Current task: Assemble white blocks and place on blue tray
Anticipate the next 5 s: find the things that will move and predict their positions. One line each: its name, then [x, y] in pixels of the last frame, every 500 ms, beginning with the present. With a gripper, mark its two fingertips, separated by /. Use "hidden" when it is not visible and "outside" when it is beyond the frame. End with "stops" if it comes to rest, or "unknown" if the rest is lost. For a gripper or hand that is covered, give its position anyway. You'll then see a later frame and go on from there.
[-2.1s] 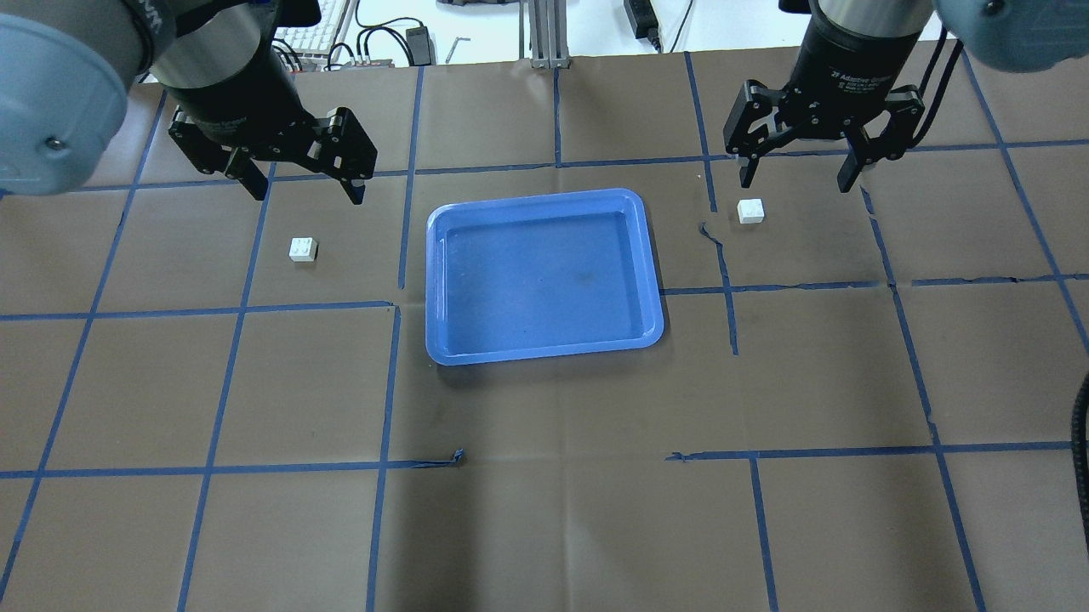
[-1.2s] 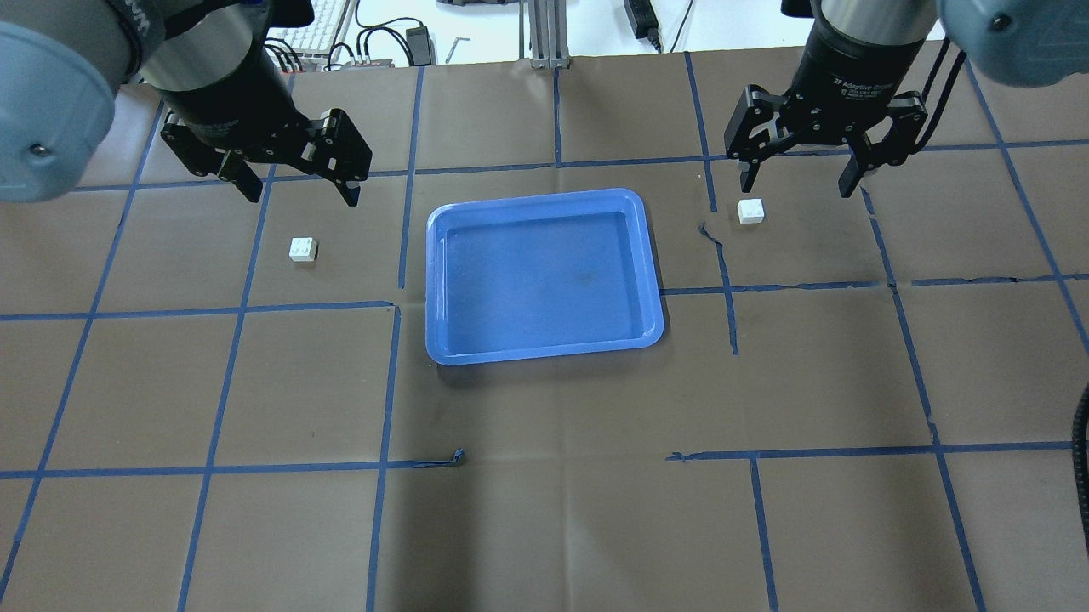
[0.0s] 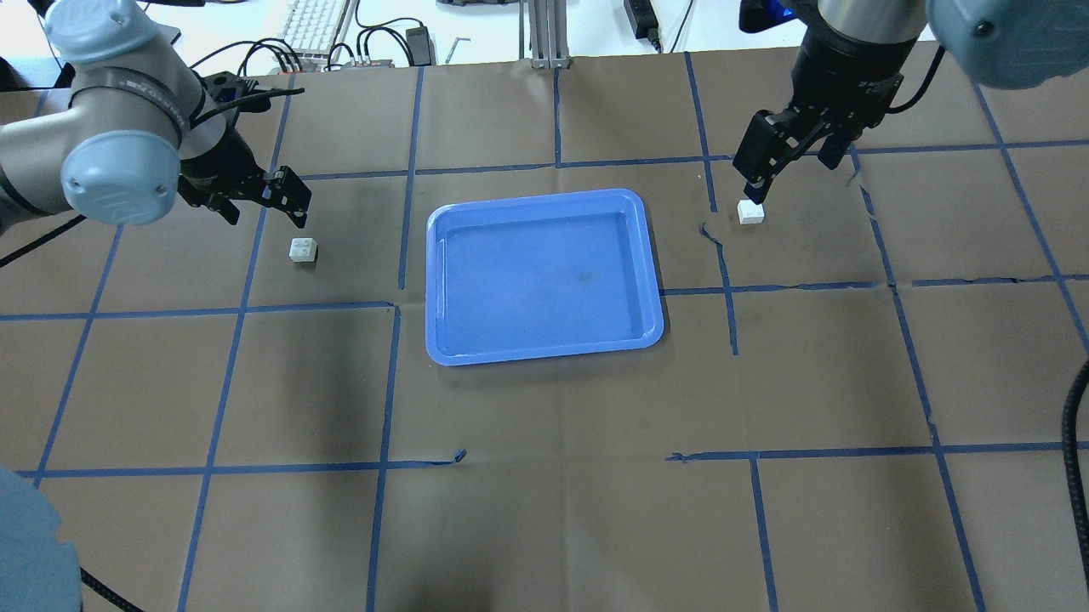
white block: [303, 250] [303, 250] [303, 250] [305, 249] [320, 239] [388, 234] hidden hidden hidden hidden hidden
robot's left gripper: [240, 219]/[301, 222] [273, 238]/[327, 241] [283, 244]/[335, 248] [291, 246]/[329, 249] [300, 239]/[320, 242] [381, 221]/[398, 232] [485, 242]/[492, 262] [516, 265]/[520, 285] [528, 277]/[531, 297] [528, 266]/[533, 303] [505, 232]/[515, 289]
robot's right gripper: [755, 196]/[821, 164] [761, 180]/[788, 125] [797, 156]/[790, 96] [815, 135]/[796, 79] [807, 158]/[794, 107] [791, 200]/[777, 152] [779, 230]/[763, 184] [774, 240]/[758, 194] [764, 231]/[752, 188] [759, 227]/[748, 189] [756, 219]/[750, 192]

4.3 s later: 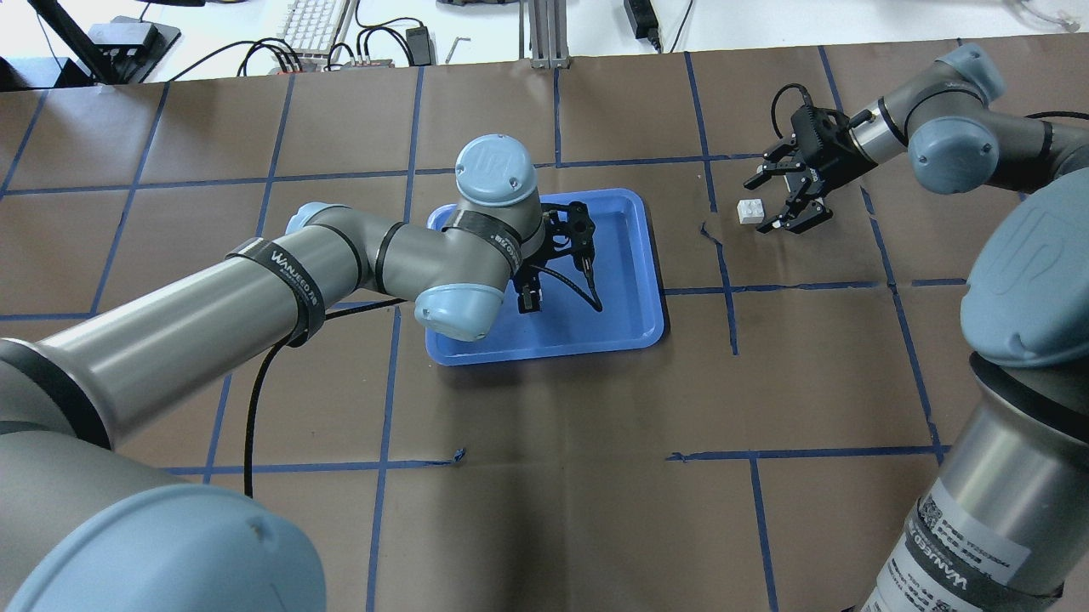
white block: [750, 211] [755, 197] [760, 183] [765, 170] [713, 185] [656, 204] [597, 227] [569, 261] [560, 275] [554, 279] [551, 284]
robot's left gripper: [529, 277]/[532, 300] [521, 242]/[530, 297] [463, 220]/[477, 282] [384, 210]/[418, 275] [284, 210]/[360, 243] [285, 224]/[372, 226] [281, 220]/[370, 219] [271, 228]/[362, 227] stops
robot's right gripper: [761, 229]/[749, 187] [757, 223]/[749, 191] [756, 212]/[751, 191] [769, 181]/[765, 162] [766, 173]/[761, 152] [685, 200]/[681, 179] [597, 239]/[597, 218] [569, 273]/[569, 253] [563, 286]/[563, 266] [558, 289]/[558, 269] [555, 292]/[555, 272]

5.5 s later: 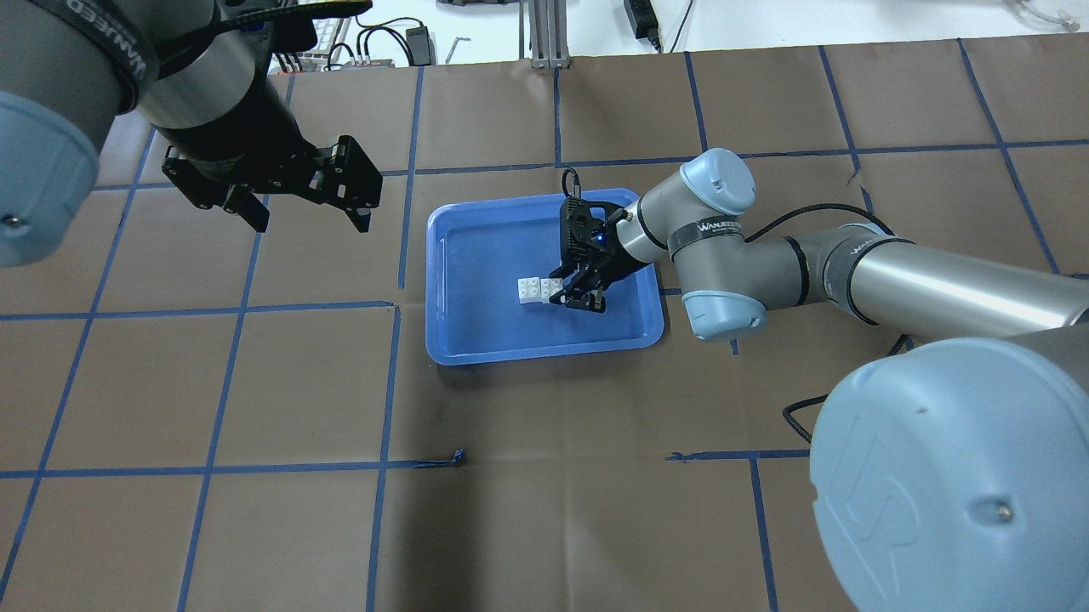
robot's right gripper: [555, 299]/[555, 279] [554, 300]/[554, 280] [547, 299]/[547, 278] [546, 299]/[546, 279] [547, 299]/[547, 279] [547, 298]/[547, 278] [546, 299]/[547, 279] [548, 306]/[549, 267] [562, 282]/[566, 231] [603, 250]/[615, 198] [650, 204]/[678, 153]

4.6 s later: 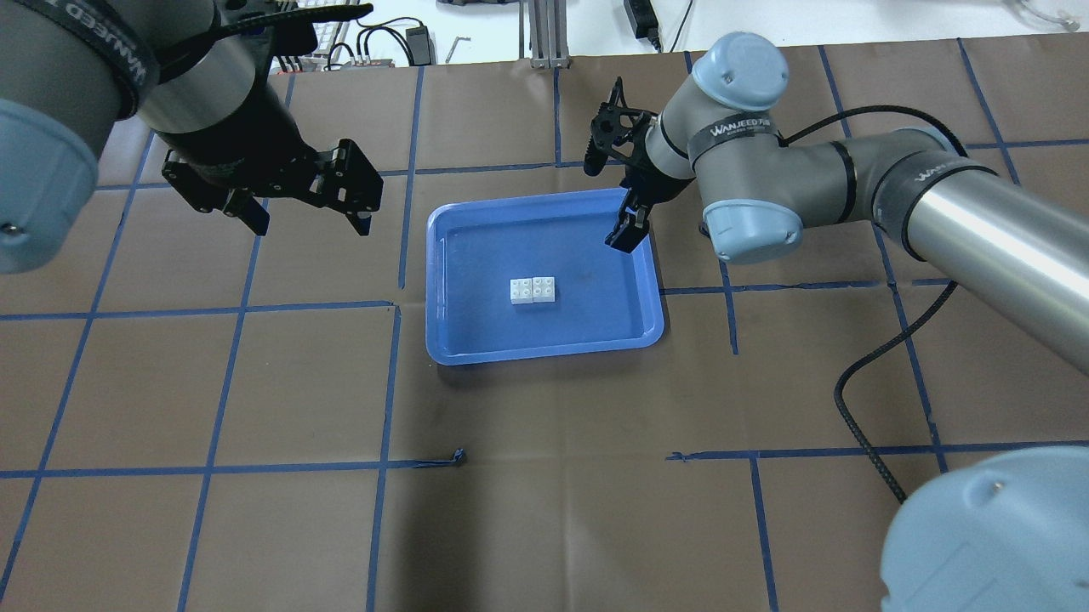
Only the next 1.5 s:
robot's right gripper: [614, 241]/[629, 188] [667, 191]/[705, 144] [727, 168]/[799, 146] [751, 161]/[839, 151]

